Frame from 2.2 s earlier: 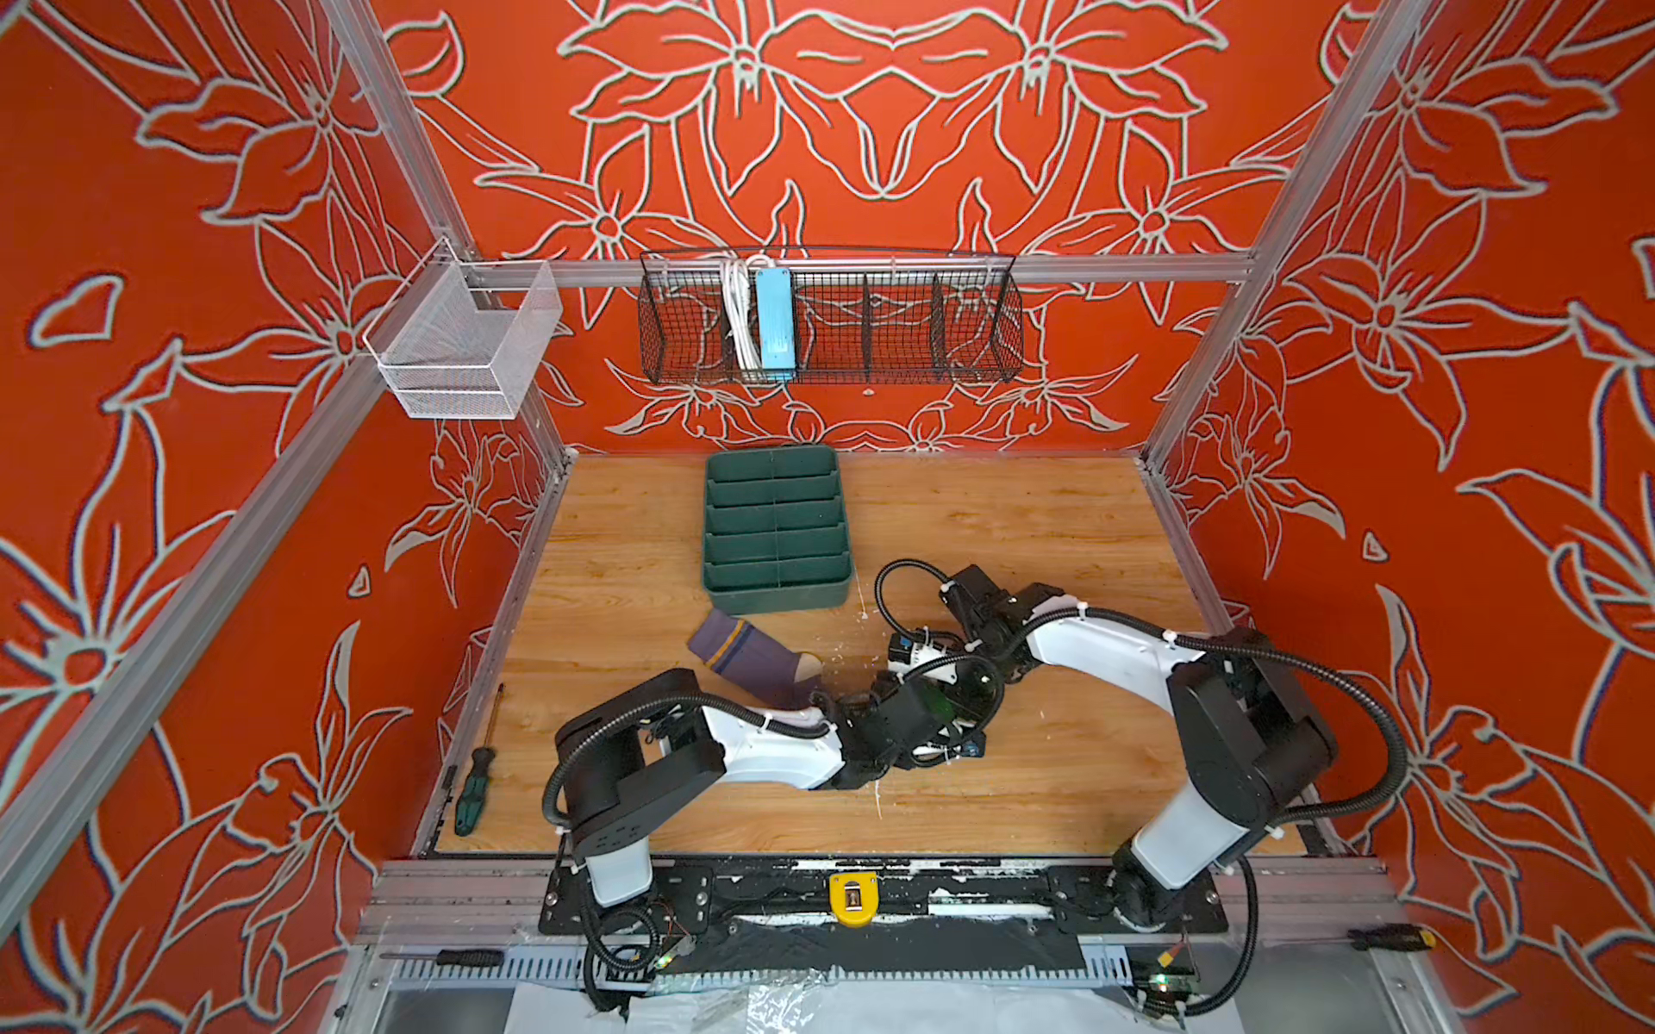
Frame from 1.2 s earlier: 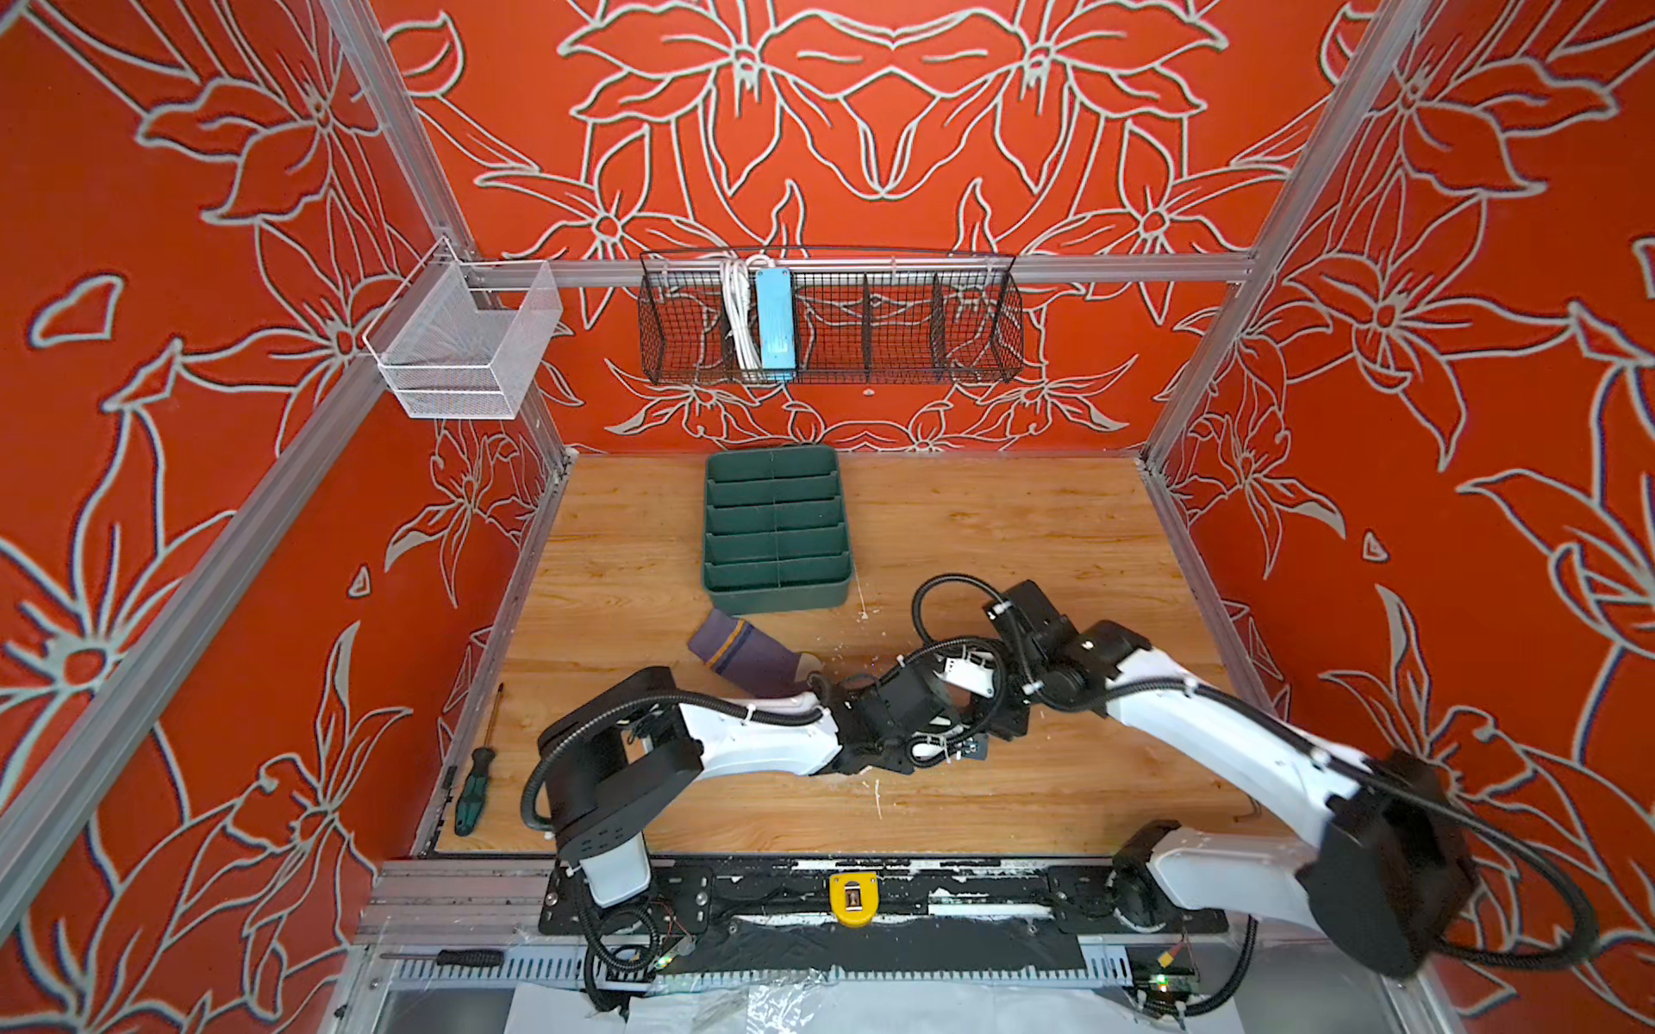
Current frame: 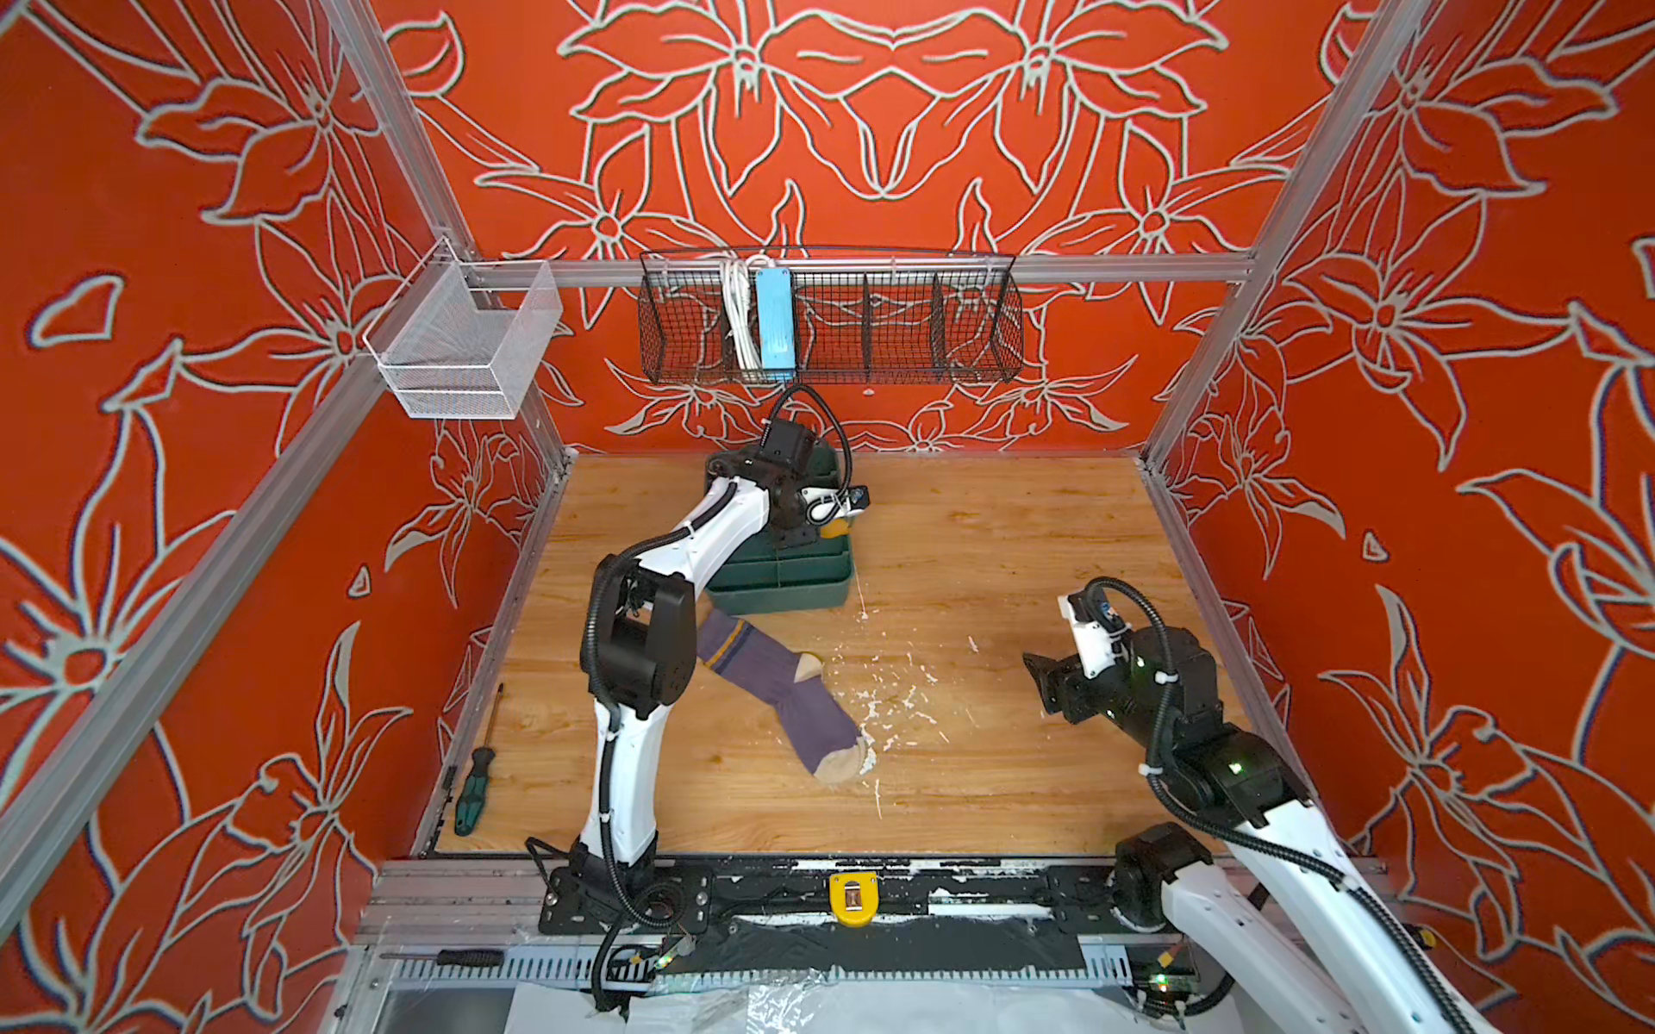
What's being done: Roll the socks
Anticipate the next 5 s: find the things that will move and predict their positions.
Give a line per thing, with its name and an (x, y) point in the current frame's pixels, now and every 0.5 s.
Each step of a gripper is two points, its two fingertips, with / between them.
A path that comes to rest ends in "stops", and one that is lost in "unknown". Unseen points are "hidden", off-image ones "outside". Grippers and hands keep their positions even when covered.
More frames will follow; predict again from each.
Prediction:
rolled yellow socks: (830, 527) hidden hidden (970, 610) (970, 608) (970, 607) (970, 607) hidden hidden hidden (1120, 638)
green divided tray: (776, 527) (778, 538) (811, 551) (900, 576) (921, 586) (921, 587) (921, 587) (962, 592) (1014, 598) (1065, 605) (1071, 607)
robot's left gripper: (808, 517)/(809, 527) (803, 556)/(804, 566) (833, 574)/(833, 584) (941, 603)/(940, 617) (962, 569)/(960, 621) (942, 467)/(962, 538) (748, 492)/(810, 506) (701, 519)/(767, 516) (699, 542)/(765, 539) (785, 556)/(827, 611) (849, 662)/(847, 719)
robot's right gripper: (1023, 653)/(1070, 633) (1015, 659)/(1060, 640) (1018, 661)/(1065, 641) (1031, 649)/(1086, 632) (1041, 644)/(1100, 628) (1030, 595)/(1092, 594) (901, 585)/(942, 586) (838, 621)/(869, 616) (864, 612)/(867, 611) (979, 613)/(984, 613) (991, 552)/(1041, 559)

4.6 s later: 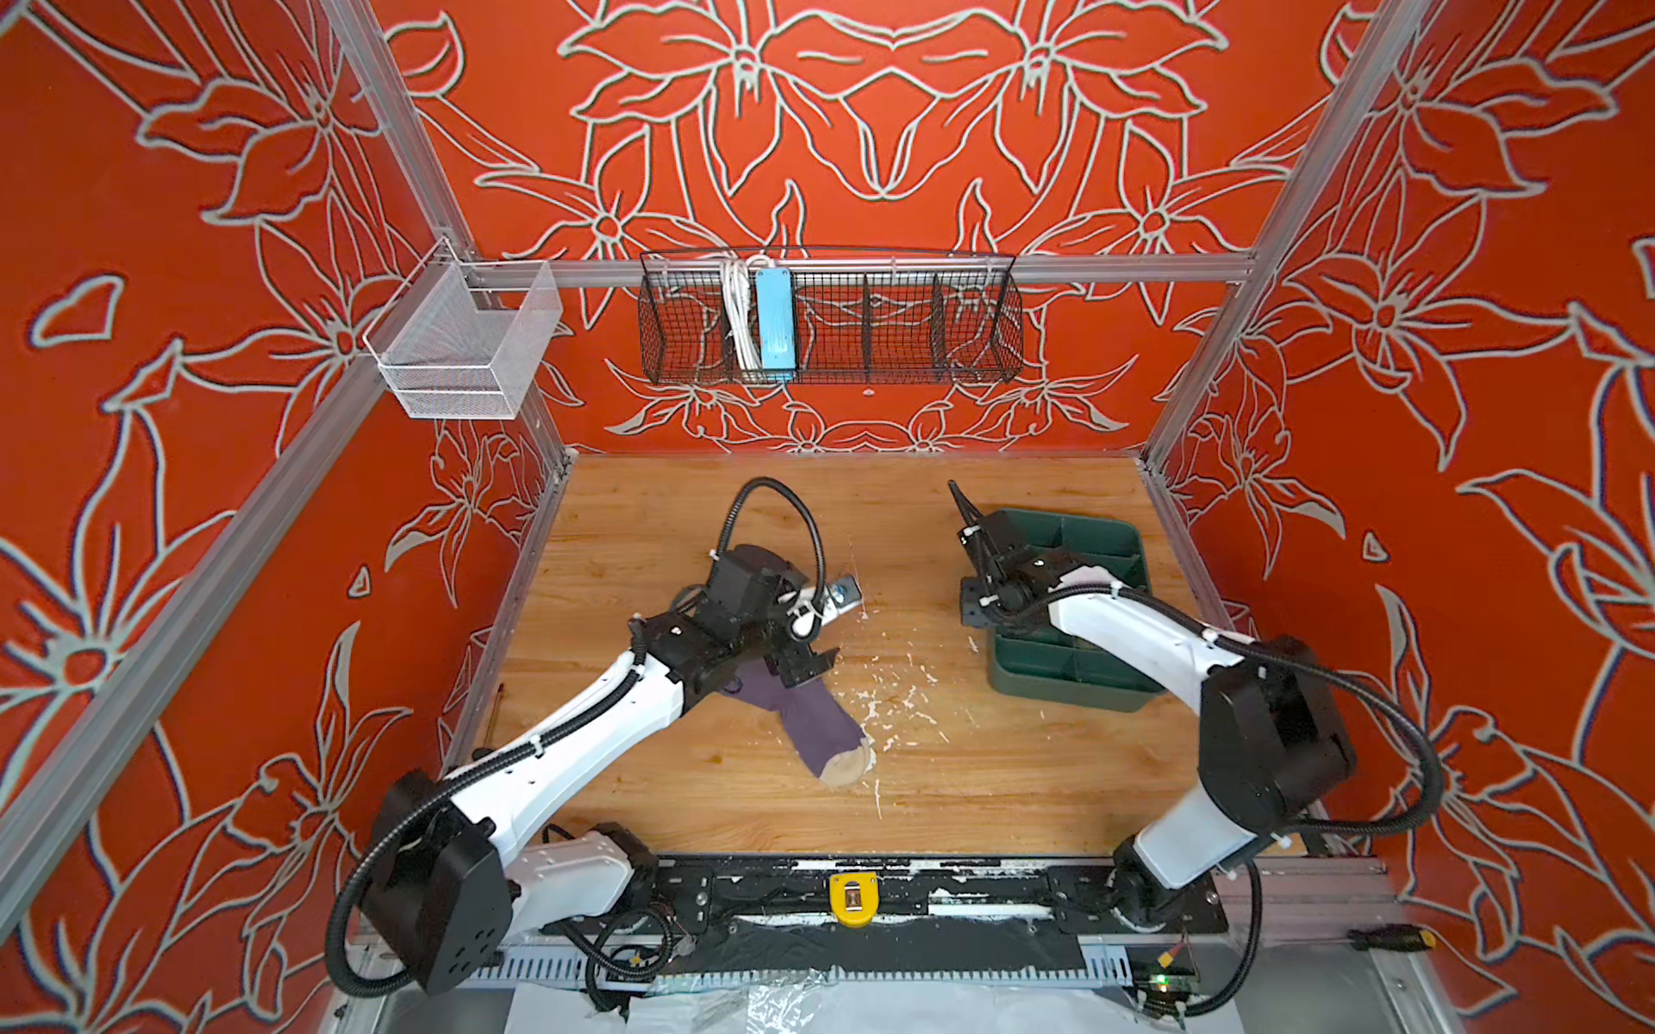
purple socks: (786, 695) (786, 695) (786, 695) (823, 698) (852, 646) (856, 638) (856, 638) (854, 638) (851, 636) stops
robot's left gripper: (808, 583)/(835, 648) (854, 673)/(848, 726) (858, 696)/(850, 736) (877, 703)/(877, 714) (914, 580)/(919, 586) (851, 483)/(893, 521) (773, 626)/(784, 686) (783, 615)/(805, 665) (801, 633)/(820, 684) (843, 628)/(875, 683) (712, 510)/(783, 554)
robot's right gripper: (970, 605)/(992, 606) (1025, 537)/(1076, 549) (1033, 572)/(1085, 586) (1044, 571)/(1097, 586) (1059, 570)/(1114, 586) (1025, 589)/(1074, 600) (917, 603)/(961, 611) (861, 587)/(902, 602) (849, 572)/(890, 584) (830, 566)/(869, 573) (894, 583)/(930, 563)

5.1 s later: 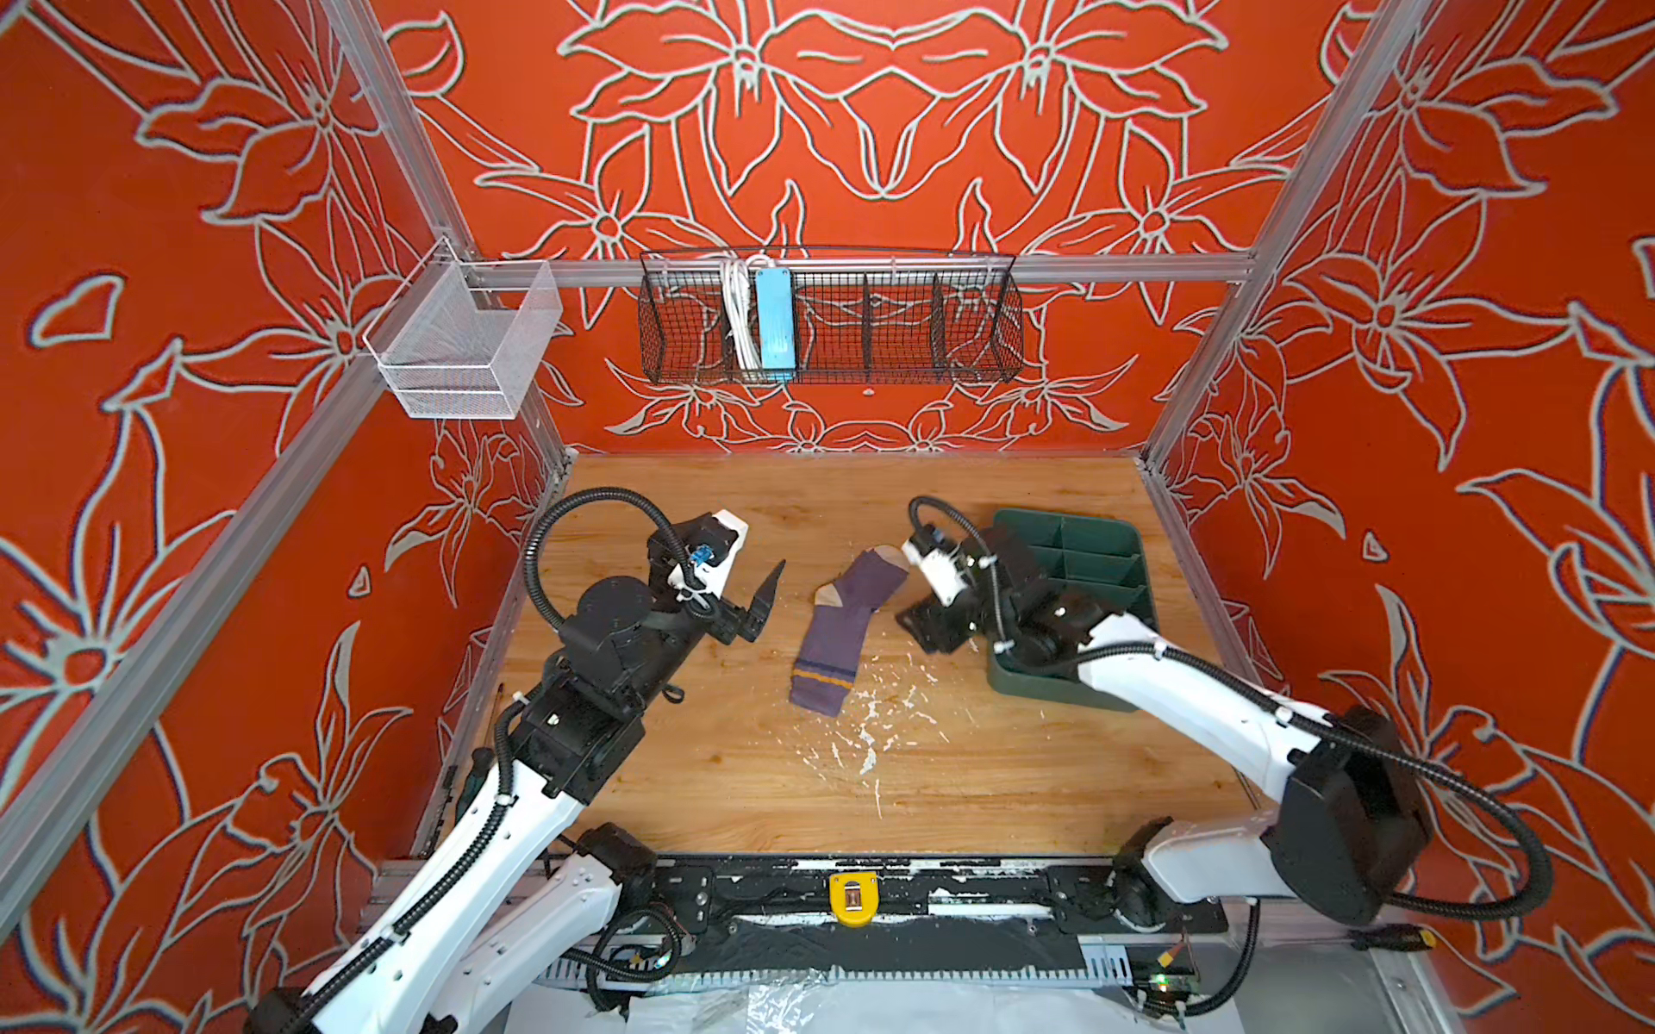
robot's left gripper: (714, 517)/(782, 561) (713, 571)/(771, 625) (733, 588)/(783, 654) (791, 639)/(798, 702) (807, 692)/(800, 727) (826, 687)/(826, 697) (867, 702)/(868, 710) (851, 693)/(857, 736) (850, 666)/(855, 708) (862, 669)/(862, 723) (863, 683)/(863, 698)
robot's right gripper: (893, 618)/(926, 591) (795, 710)/(816, 666) (822, 706)/(832, 686) (886, 663)/(916, 632) (950, 599)/(986, 597) (956, 604)/(993, 605) (973, 599)/(1016, 598) (985, 594)/(1033, 588) stops

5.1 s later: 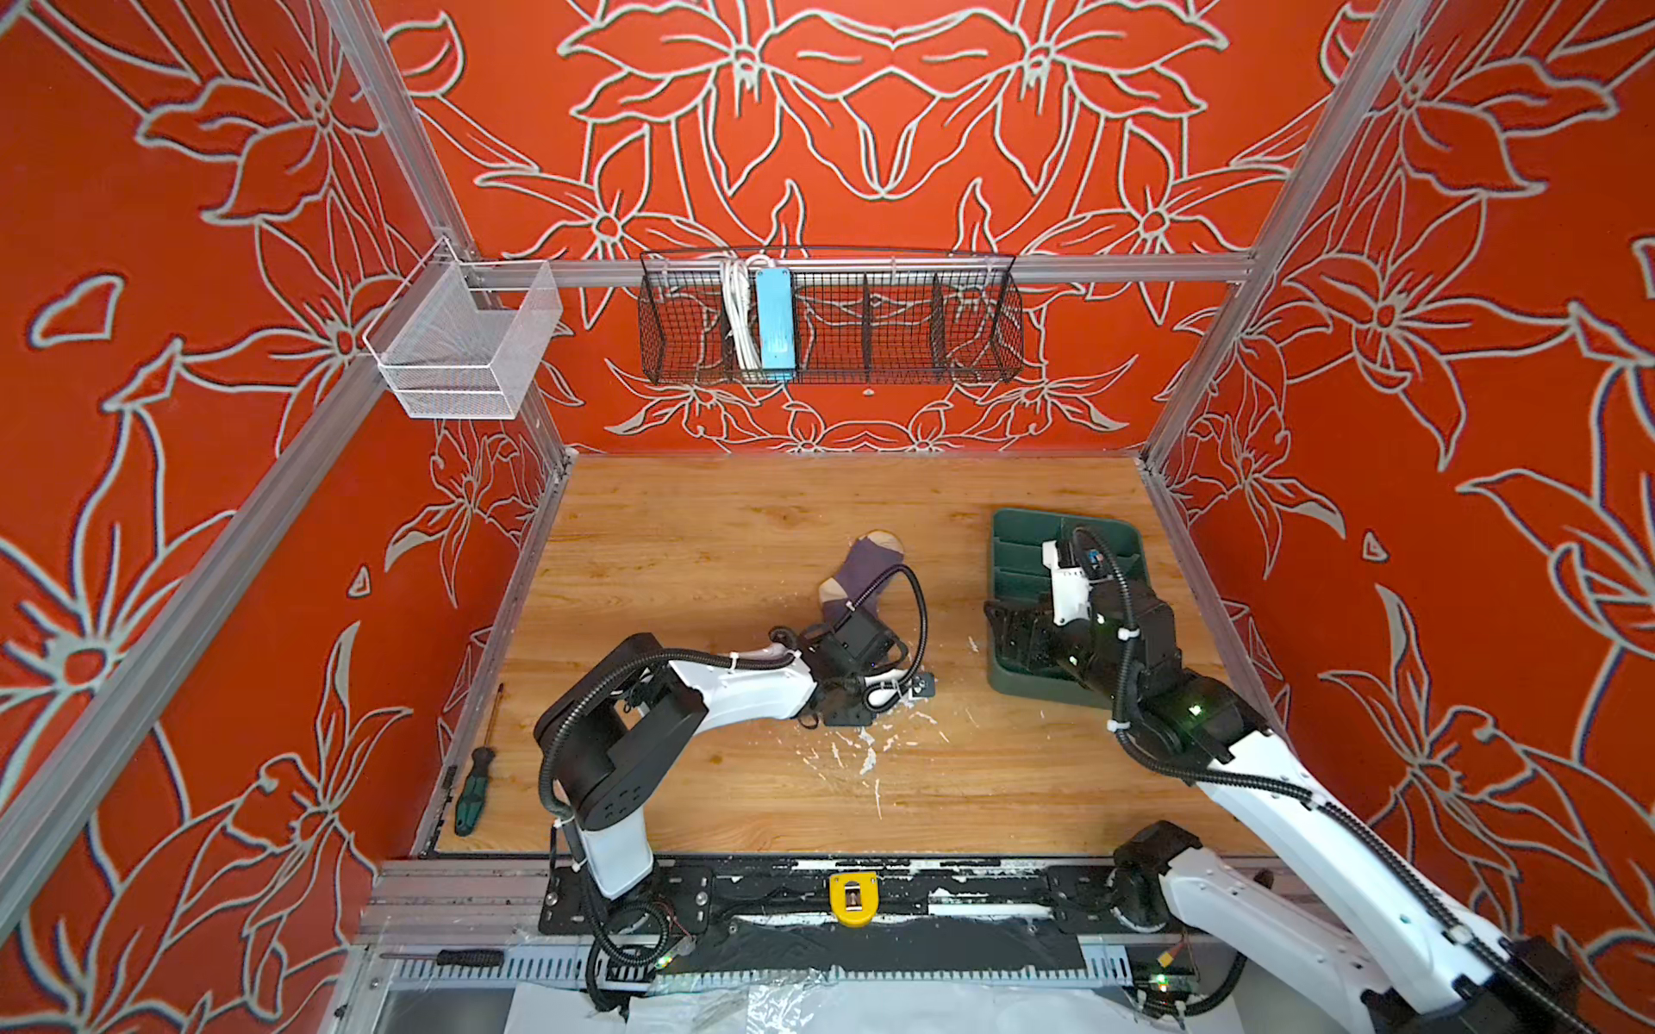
purple socks: (856, 620) (866, 631) (873, 643) (873, 647) (871, 650) (869, 657) stops
robot's left gripper: (864, 685)/(865, 693) (885, 691)/(886, 693) (884, 723)/(884, 724) (880, 729)/(880, 730) (878, 734)/(879, 734) (870, 714)/(883, 745) (789, 589)/(829, 642) (773, 599)/(798, 670) (840, 686)/(825, 745) (855, 732)/(824, 773) (861, 722)/(838, 752)
robot's right gripper: (986, 602)/(1036, 596) (995, 598)/(1046, 584) (982, 680)/(1004, 635) (928, 774)/(921, 723) (883, 736)/(879, 700) (880, 736)/(880, 734) (889, 746)/(889, 744) (889, 748)/(889, 746) (882, 750)/(882, 748) stops

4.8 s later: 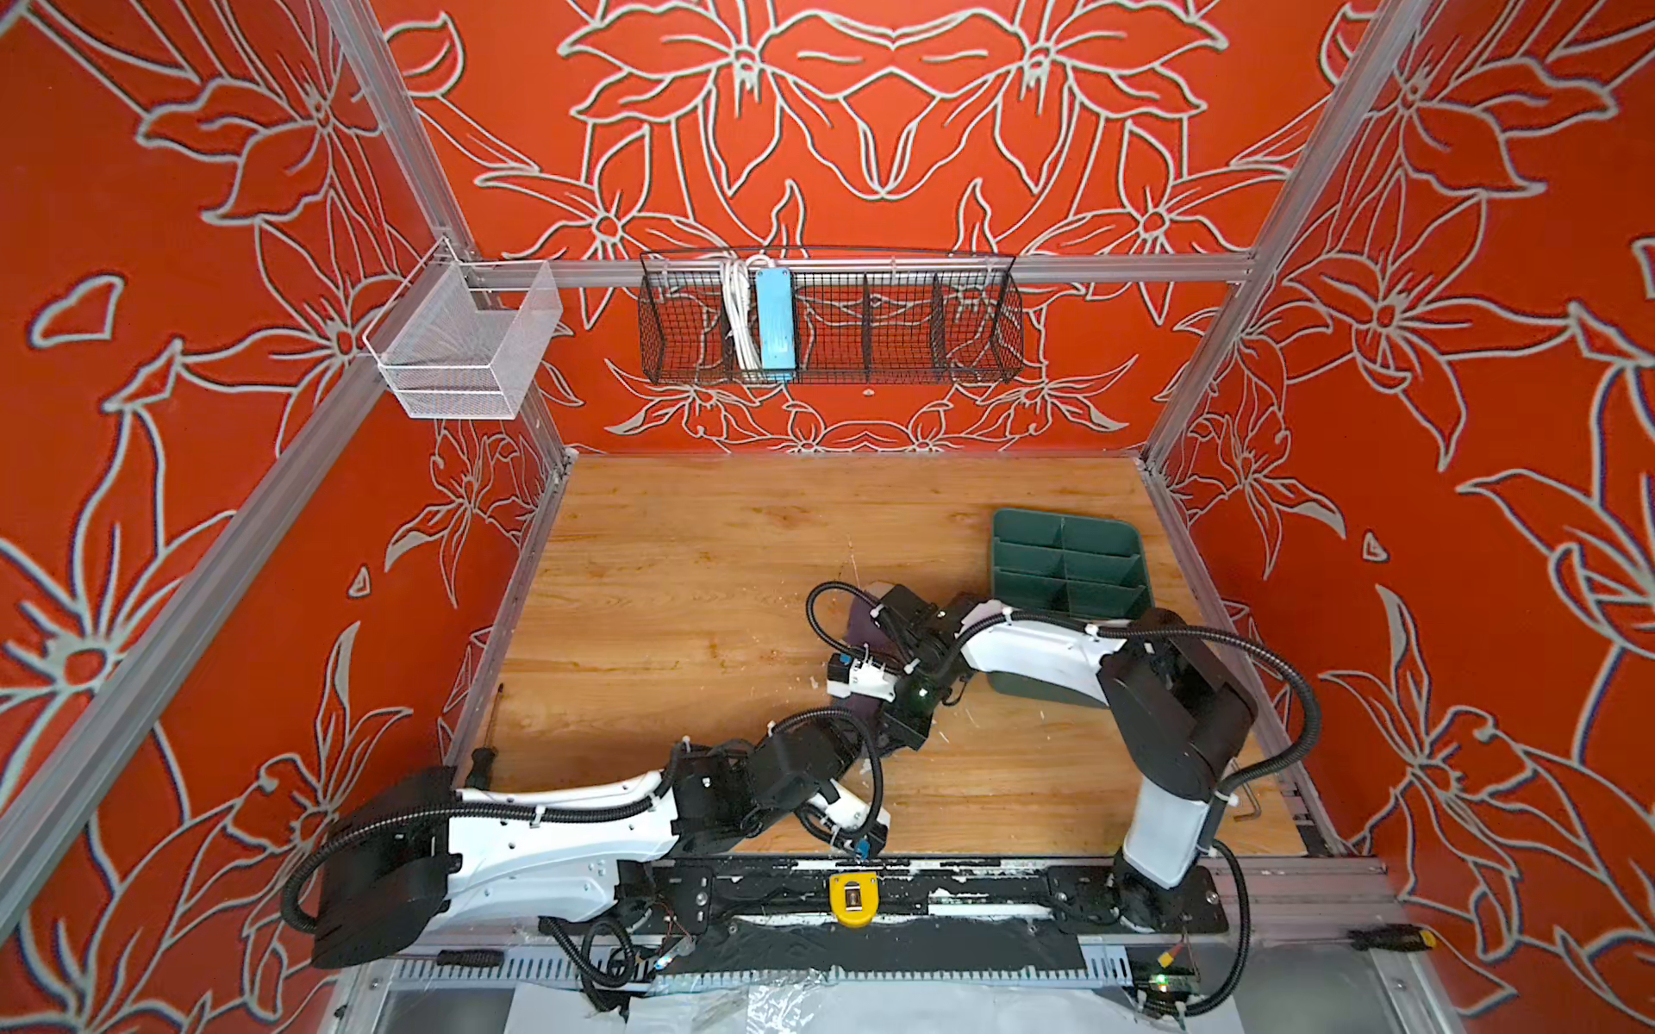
robot's left gripper: (861, 725)/(838, 755) (873, 723)/(859, 769) (864, 755)/(870, 796) (859, 727)/(873, 773) (871, 733)/(878, 760) (872, 709)/(883, 744) (858, 702)/(871, 763) (850, 708)/(854, 766) (869, 725)/(869, 747) stops
robot's right gripper: (872, 751)/(872, 750) (874, 747)/(874, 746) (875, 743)/(876, 742) (875, 743)/(875, 742) (874, 745)/(875, 744) (875, 745)/(876, 744) (875, 745)/(876, 744) (877, 743)/(877, 742) (877, 739)/(878, 738) (890, 730)/(893, 725) (968, 601)/(1002, 577)

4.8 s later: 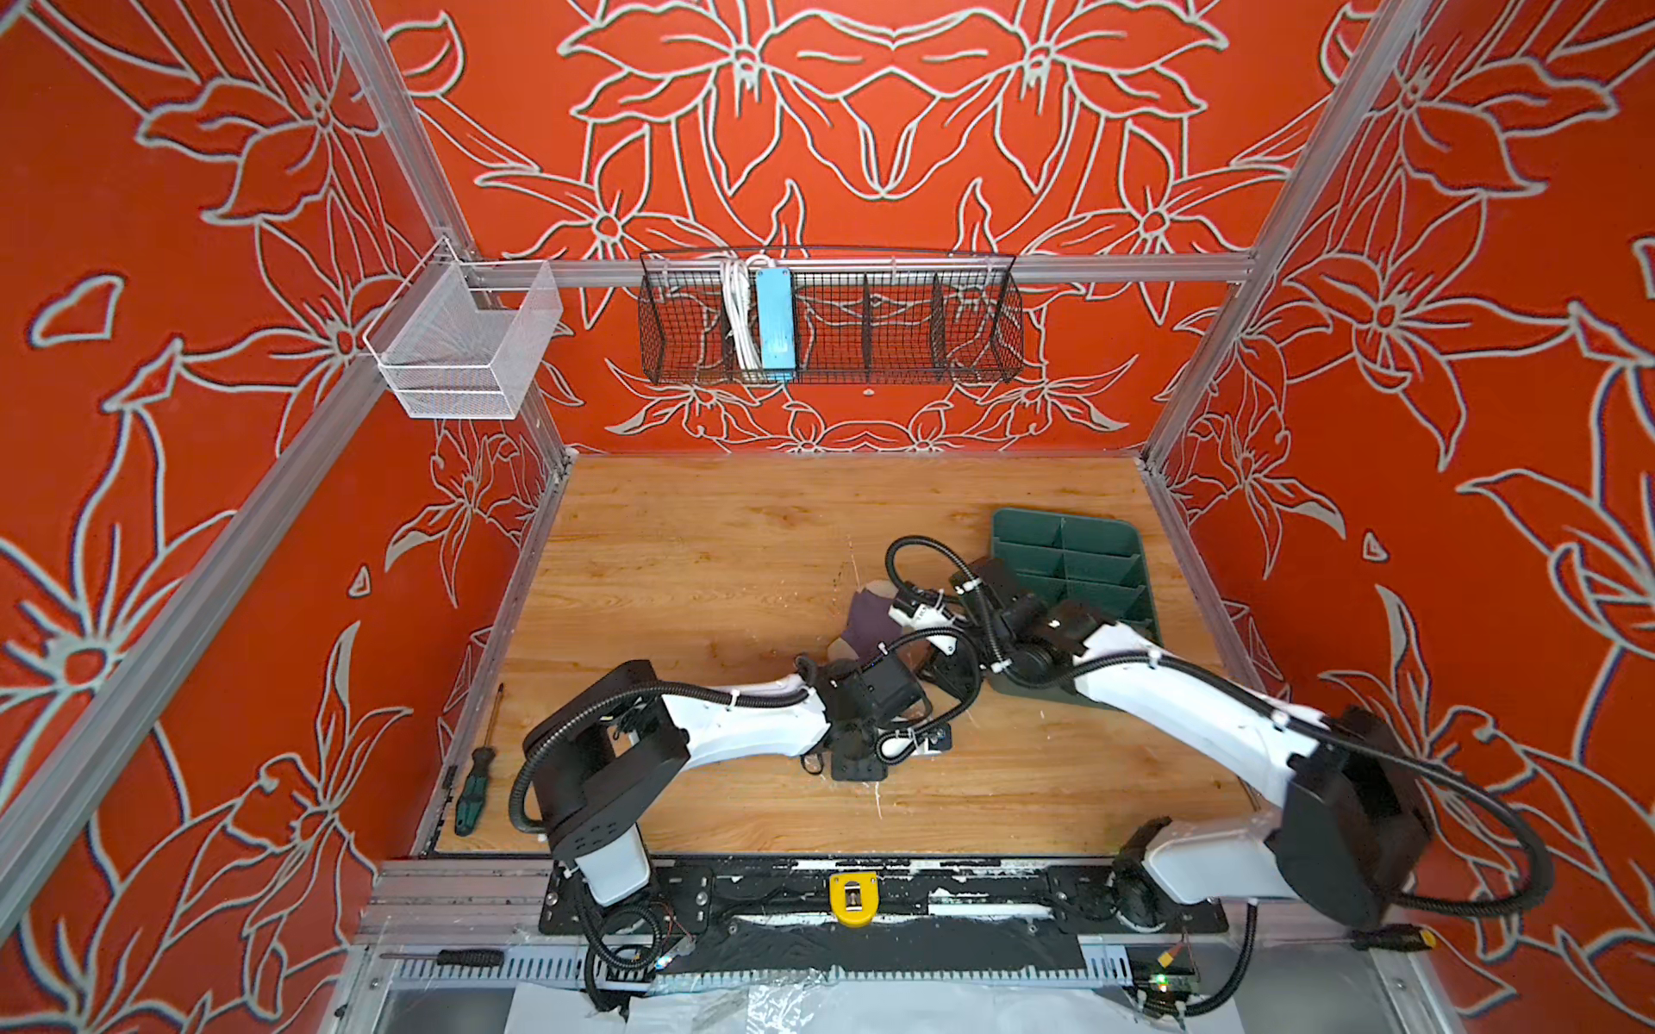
purple socks: (872, 670) (872, 700) (870, 722) (869, 726) (868, 725) (866, 721) (859, 703) stops
robot's left gripper: (871, 746)/(871, 749) (886, 757)/(887, 760) (888, 799)/(890, 801) (893, 801)/(894, 803) (889, 795)/(901, 809) (838, 668)/(872, 727) (716, 549)/(772, 617) (812, 674)/(797, 742) (836, 754)/(812, 805) (838, 733)/(833, 769) (833, 765)/(833, 771)
robot's right gripper: (913, 673)/(926, 653) (1010, 574)/(1052, 550) (954, 761)/(949, 721) (915, 808)/(900, 777) (901, 790)/(899, 785) (903, 798)/(901, 793) (881, 778)/(880, 774) (868, 775)/(868, 771) (865, 775)/(866, 772) (862, 774)/(862, 772) (863, 767)/(865, 759)

